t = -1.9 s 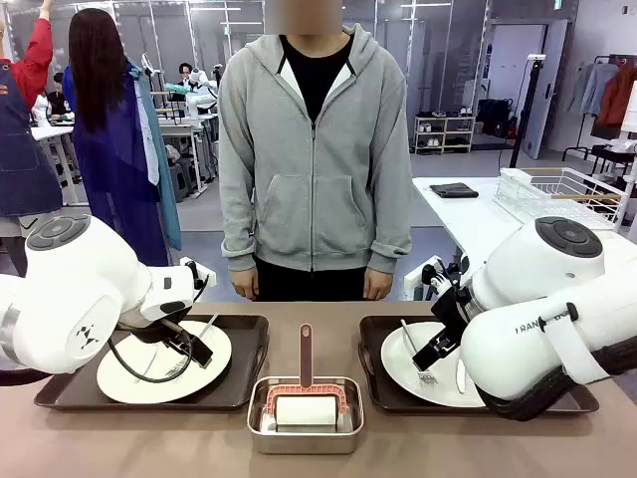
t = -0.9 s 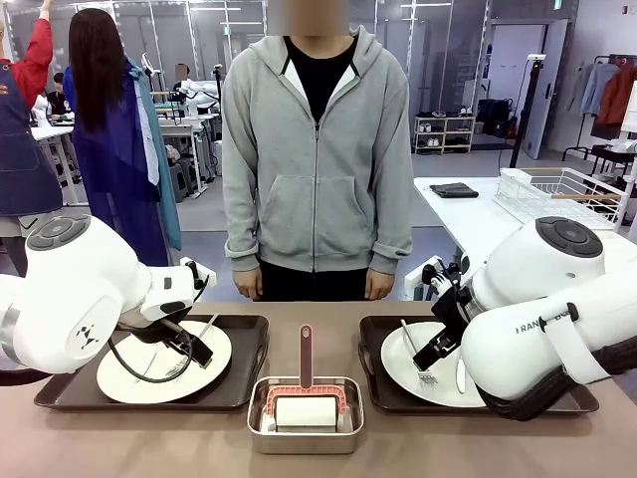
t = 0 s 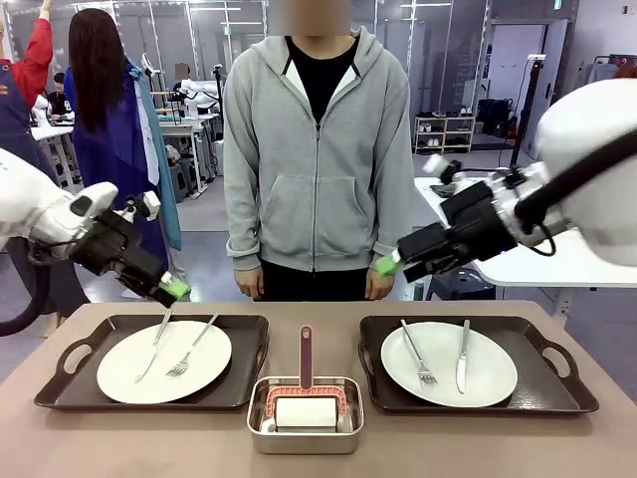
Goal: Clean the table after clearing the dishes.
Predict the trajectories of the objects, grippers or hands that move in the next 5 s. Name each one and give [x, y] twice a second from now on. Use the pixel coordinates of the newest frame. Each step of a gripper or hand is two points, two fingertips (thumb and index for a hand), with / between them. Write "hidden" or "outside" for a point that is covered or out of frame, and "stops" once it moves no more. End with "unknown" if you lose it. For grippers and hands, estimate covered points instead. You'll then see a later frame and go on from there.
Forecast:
dark brown tray: [159, 362] [159, 362] [159, 362] [159, 362] [159, 362] [159, 362] [159, 362] [161, 361] [162, 359] [182, 348] [277, 298]
white plate: [164, 361] [164, 361] [164, 361] [164, 361] [164, 361] [164, 361] [164, 361] [166, 360] [167, 358] [187, 346] [278, 296]
silver knife: [154, 347] [154, 347] [154, 347] [154, 347] [154, 347] [154, 347] [154, 347] [155, 346] [155, 345] [173, 336] [263, 291]
silver fork: [192, 348] [192, 348] [192, 348] [192, 348] [192, 348] [192, 348] [192, 348] [193, 346] [194, 345] [211, 334] [291, 285]
hand on the left: [261, 293]/[255, 299] [261, 293]/[255, 299] [265, 293]/[259, 299] [269, 292]/[263, 298] [270, 292]/[264, 298] [272, 292]/[266, 298] [271, 285]/[265, 291] [202, 300]/[200, 309] [133, 316]/[135, 327] [101, 321]/[106, 335] [213, 283]/[215, 300]
hand on the right: [366, 293]/[372, 299] [366, 293]/[372, 299] [369, 294]/[375, 300] [373, 295]/[379, 300] [373, 295]/[379, 300] [374, 295]/[380, 301] [381, 300]/[387, 308] [339, 311]/[346, 321] [297, 322]/[304, 333] [275, 321]/[282, 333] [334, 266]/[336, 278]
robot's left gripper: [185, 296]/[177, 305] [167, 250]/[183, 279] [154, 244]/[172, 275] [115, 270]/[136, 302] outside outside outside stops
robot's right gripper: [404, 280]/[379, 270] [414, 284]/[411, 248] [427, 296]/[425, 259] [475, 299]/[475, 260] [599, 300]/[607, 256] outside outside stops

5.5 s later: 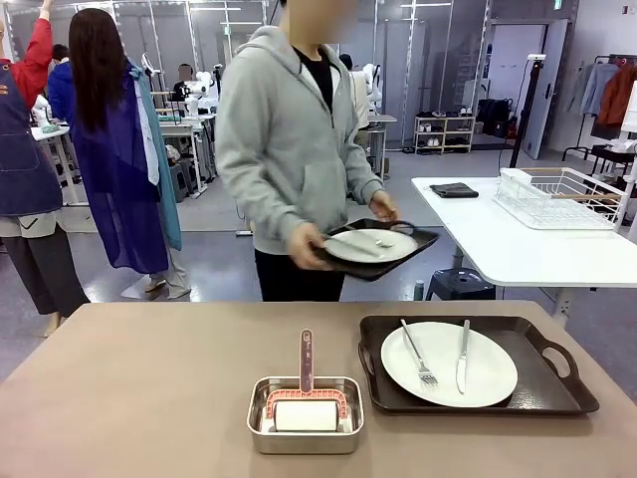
dark brown tray: [371, 249] [420, 228] [457, 215] [472, 213] [476, 211] stops
white plate: [370, 245] [416, 225] [451, 213] [469, 211] [475, 209] stops
silver knife: [352, 246] [406, 227] [446, 216] [464, 213] [469, 211] [470, 210] [471, 198] [471, 179] [472, 159] [469, 150] [468, 147]
silver fork: [370, 237] [414, 219] [448, 208] [464, 207] [469, 206] stops
dark grey cloth: [454, 190] [454, 190] [454, 190] [454, 190] [454, 190] [454, 190] [458, 184] [466, 173] [473, 162] [473, 154] [471, 151]
hand on the left: [324, 245]/[324, 266] [414, 236]/[408, 249] [475, 228]/[467, 237] [490, 224]/[483, 232] [488, 218]/[482, 224] [479, 210]/[473, 215] [474, 196]/[468, 202] [472, 178]/[467, 186] [470, 161]/[466, 170] [464, 149]/[464, 156] [461, 144]/[463, 150]
hand on the right: [392, 212]/[390, 223] outside outside outside outside outside outside outside [464, 151]/[475, 162] [462, 147]/[475, 154] [460, 144]/[474, 150]
robot's left gripper: outside outside [109, 229]/[119, 248] [244, 255]/[238, 254] [287, 296]/[283, 284] [290, 302]/[290, 290] [296, 314]/[297, 303] [299, 335]/[302, 327] [302, 350]/[304, 345] [309, 359]/[310, 357] [312, 369]/[312, 369]

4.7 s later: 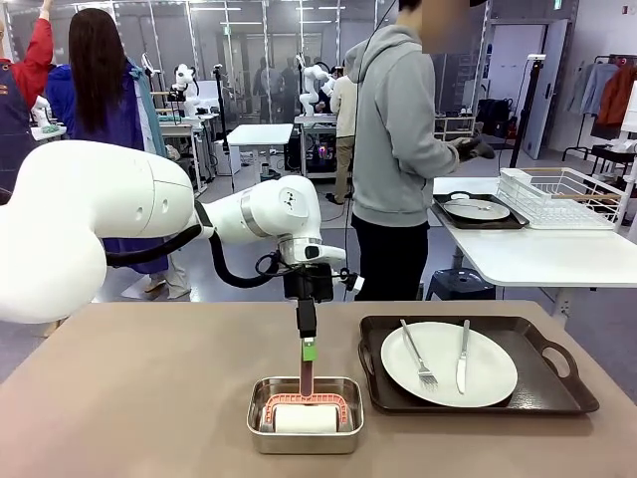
pink lint roller: [307, 399] [307, 399] [307, 393] [289, 344] [256, 322] [219, 328] [211, 318] [217, 317] [219, 336] [197, 346] [142, 348]
silver knife: [468, 147] [468, 147] [478, 140] [515, 163] [517, 179] stops
silver fork: [470, 206] [470, 206] [470, 206] [470, 206] [470, 206] [470, 206] [471, 173] [467, 155] [465, 152] [466, 150] [494, 141]
dark grey cloth: [472, 150] [470, 151] [456, 148] [449, 159] [450, 166] [451, 173] [462, 170] [466, 161] [467, 157] [466, 152] [451, 155]
hand on the left: [461, 144]/[464, 150] [461, 143]/[463, 150] [480, 149]/[480, 156] [516, 159]/[513, 168] [507, 178]/[500, 186] [478, 199]/[468, 205] [472, 170]/[467, 178] [466, 153]/[465, 162] [462, 150]/[462, 157] [462, 149]/[463, 156] [492, 144]/[490, 153]
hand on the right: [461, 144]/[475, 150] [460, 143]/[474, 150] [453, 136]/[465, 142] outside outside outside outside [460, 146]/[471, 154] [459, 146]/[471, 155] [459, 144]/[472, 151] outside
robot's left gripper: [312, 366]/[312, 364] [312, 371]/[311, 371] [310, 368]/[310, 368] [302, 319]/[299, 318] [229, 259]/[224, 262] [195, 302]/[189, 308] [197, 297]/[191, 302] [202, 298]/[197, 303] [206, 321]/[200, 327] [181, 333]/[176, 339] [126, 336]/[122, 342]

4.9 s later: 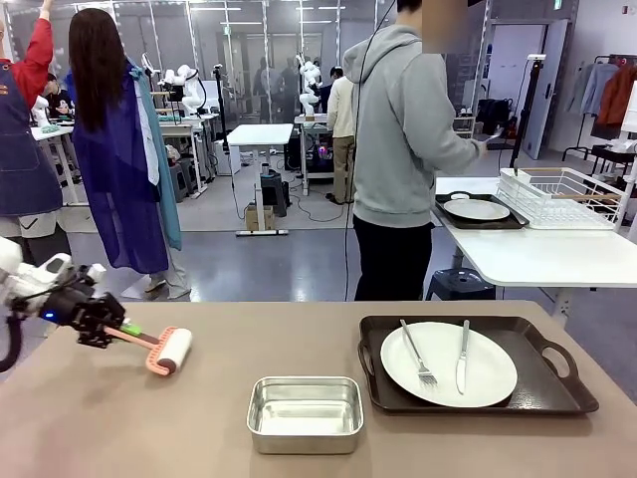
pink lint roller: [157, 348] [83, 349] [40, 332] [40, 319] [40, 307] [63, 288] [160, 276] [224, 312] [279, 339] [299, 359] [301, 374]
white plate: [477, 209] [477, 209] [477, 209] [476, 204] [476, 199] [475, 192] [475, 184] [481, 184] [479, 183] [490, 176] [545, 162]
silver fork: [489, 140] [518, 143] [515, 169] [518, 171] [522, 172] stops
dark grey cloth: [453, 152] [443, 165] [443, 166] [450, 170] [456, 173] [464, 176] [471, 172] [472, 165] [469, 168] [488, 162] [468, 169]
hand on the left: [485, 144]/[484, 152] [522, 144]/[517, 155] [512, 157]/[508, 165] [500, 169]/[495, 177] [488, 181]/[482, 189] [477, 187]/[471, 196] [474, 179]/[469, 189] [478, 179]/[473, 189] [481, 175]/[474, 185] [492, 165]/[487, 175] [548, 146]/[548, 156]
hand on the right: outside outside outside outside outside outside outside [453, 154]/[466, 160] outside [475, 153]/[491, 156] outside
robot's left gripper: [141, 336]/[137, 342] [64, 336]/[60, 343] [17, 314]/[13, 320] outside [6, 291]/[3, 298] [32, 268]/[29, 273] [165, 245]/[165, 245] [227, 288]/[229, 284] [282, 317]/[283, 311] [306, 335]/[305, 329] [309, 354]/[307, 348]

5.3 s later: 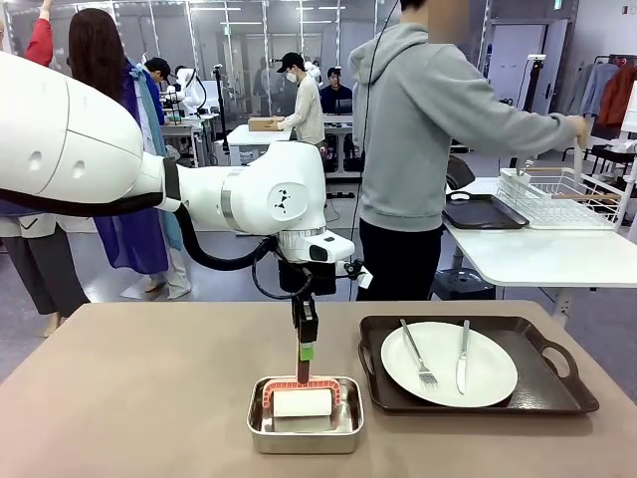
white plate: [578, 154] [580, 170] [583, 179] stops
dark grey cloth: [457, 173] [448, 175] [443, 184] [450, 190] [455, 189] [455, 188] [455, 188] [455, 188] [455, 188] [455, 188] hidden
hand on the left: [582, 134]/[584, 145] [591, 144]/[596, 152] [573, 170]/[572, 180] [463, 226]/[449, 233] [418, 242]/[401, 246] [420, 238]/[405, 243] [411, 240]/[396, 244] [346, 251]/[336, 257] [278, 262]/[273, 269] [263, 268]/[260, 275] [293, 284]/[292, 293]
hand on the right: outside outside outside [444, 181]/[443, 190] [436, 186]/[434, 194] outside outside [400, 238]/[399, 245] [377, 248]/[379, 256] [369, 267]/[372, 274] [453, 289]/[456, 301]
robot's left gripper: [308, 360]/[307, 353] [308, 354]/[305, 339] [306, 345]/[302, 321] [308, 349]/[303, 326] [308, 336]/[302, 315] [257, 239]/[243, 238] [114, 236]/[111, 255] outside outside outside outside

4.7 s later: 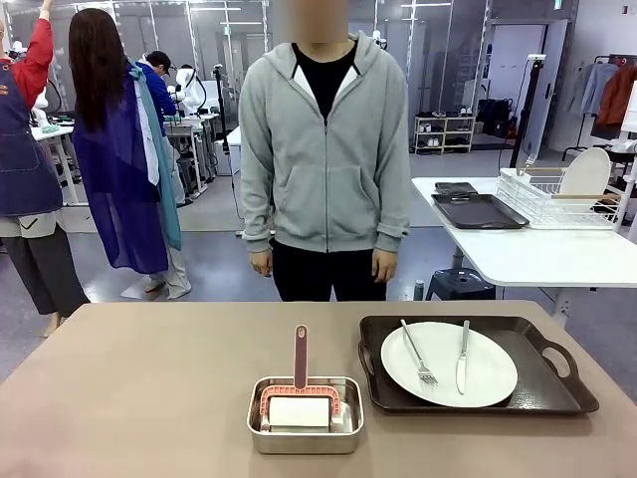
dark brown tray: [473, 364] [473, 364] [467, 360] [431, 324] [394, 272] [398, 234] [445, 206] [473, 208] [477, 209] stops
white plate: [449, 364] [449, 364] [445, 360] [415, 325] [382, 271] [392, 234] [434, 205] hidden [477, 208] stops
silver fork: [419, 355] [419, 355] [416, 352] [390, 319] [362, 271] [376, 235] [424, 206] hidden [472, 210] [475, 212] [478, 213]
silver knife: [463, 356] [463, 356] [460, 354] [430, 320] [394, 267] [390, 238] hidden hidden [479, 206] stops
hand on the left: [270, 270]/[267, 277] [308, 293]/[309, 303] [346, 316]/[343, 335] [344, 299]/[338, 322] [328, 253]/[322, 277] [352, 223]/[346, 246] [404, 201]/[395, 224] outside [489, 208]/[484, 218] [479, 205]/[473, 215] [471, 203]/[464, 212]
hand on the right: [374, 275]/[377, 282] [505, 299]/[508, 315] [544, 317]/[550, 337] [494, 290]/[500, 310] [439, 242]/[443, 256] [418, 205]/[421, 216] [427, 184]/[431, 193] outside outside outside [451, 176]/[459, 180]
robot's right gripper: outside outside outside outside outside [549, 266]/[523, 231] [406, 258]/[372, 243] [341, 292]/[307, 291] [332, 295]/[298, 296] [328, 296]/[297, 300] [306, 305]/[291, 317]

